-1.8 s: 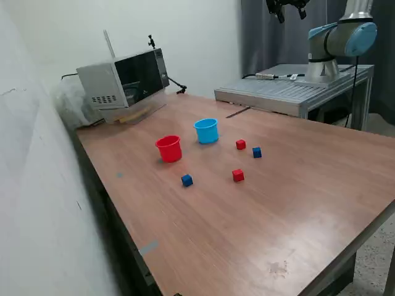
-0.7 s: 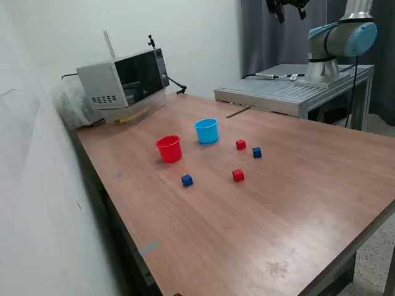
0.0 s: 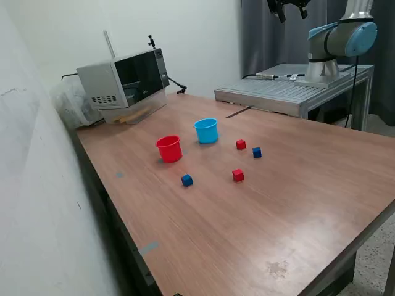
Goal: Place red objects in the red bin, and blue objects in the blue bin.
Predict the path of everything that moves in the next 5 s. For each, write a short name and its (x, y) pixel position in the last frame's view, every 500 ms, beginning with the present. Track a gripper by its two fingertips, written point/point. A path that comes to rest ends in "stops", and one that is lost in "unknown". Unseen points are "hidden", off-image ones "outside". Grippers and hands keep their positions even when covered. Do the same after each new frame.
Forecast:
red cube: (241, 144) (241, 144) (241, 144) (241, 144) (241, 144) (241, 144) (241, 144) (241, 144) (241, 144) (239, 144) (235, 137)
gripper: (285, 22)/(305, 18) (299, 19)/(323, 14) (284, 21)/(309, 16) (246, 52)/(268, 50) (228, 92)/(243, 94) (224, 114)/(234, 118) (232, 126)/(243, 133) (237, 134)/(249, 141) (237, 137)/(249, 145) (241, 144)/(241, 144) (236, 137)/(236, 137)

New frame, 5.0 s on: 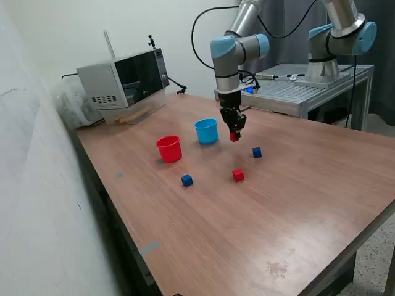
red cube: (235, 137) (207, 114) (187, 119) (167, 125) (167, 132) hidden hidden hidden hidden hidden hidden
gripper: (236, 137)/(236, 137) (209, 114)/(209, 114) (176, 109)/(176, 109) (169, 125)/(169, 125) (168, 133)/(168, 133) (166, 123)/(170, 132) (191, 113)/(202, 122) (234, 116)/(250, 123) (242, 143)/(256, 153) (241, 162)/(254, 175) (232, 164)/(243, 178)

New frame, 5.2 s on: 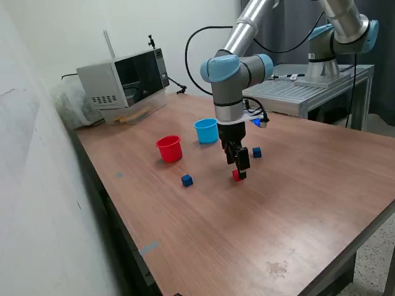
red cube: (238, 175) (238, 175) (230, 164) (203, 134) (177, 118) (170, 125) hidden hidden hidden hidden hidden
gripper: (233, 165)/(244, 178) (240, 175)/(240, 175) (235, 169)/(235, 169) (203, 128)/(203, 128) (171, 111)/(171, 111) (169, 123)/(169, 123) (171, 133)/(171, 133) (165, 124)/(166, 132) (163, 122)/(169, 129) (167, 134)/(177, 142) (171, 159)/(181, 170)

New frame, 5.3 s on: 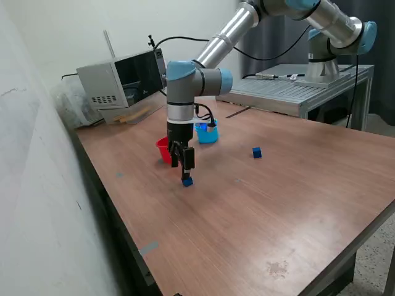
blue cube: (187, 180) (187, 180) (187, 180) (188, 173) (195, 138) (205, 110) hidden hidden hidden hidden hidden
gripper: (175, 168)/(186, 179) (180, 173)/(191, 184) (183, 180)/(188, 185) (185, 180)/(185, 180) (195, 139)/(195, 139) (204, 113)/(204, 113) (203, 110)/(203, 110) (205, 112)/(205, 112) (203, 106)/(213, 114) (227, 109)/(244, 116) (244, 116)/(259, 124)

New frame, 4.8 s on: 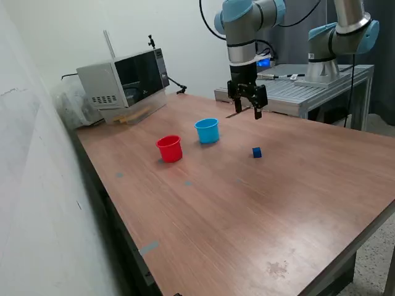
blue cube: (257, 152) (257, 152) (257, 152) (257, 152) (256, 153) (245, 140) (227, 117) (210, 104) (204, 108) hidden hidden
gripper: (240, 112)/(258, 118) (247, 127)/(259, 136) (250, 141)/(259, 152) (257, 145)/(268, 156) (260, 153)/(260, 153) (257, 147)/(257, 147) (237, 118)/(237, 118) (208, 103)/(208, 103) (206, 108)/(206, 108) (206, 116)/(206, 116) (209, 111)/(212, 119)

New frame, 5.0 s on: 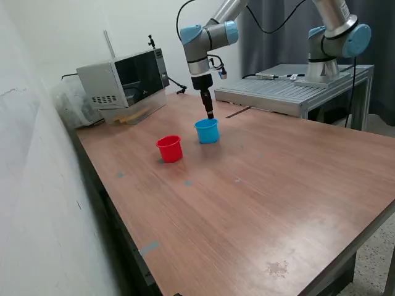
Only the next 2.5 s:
gripper: (209, 111)/(212, 119) (225, 92)/(233, 98) (258, 64)/(273, 67) (286, 45)/(305, 46) (293, 41)/(311, 41) (293, 40)/(311, 41)

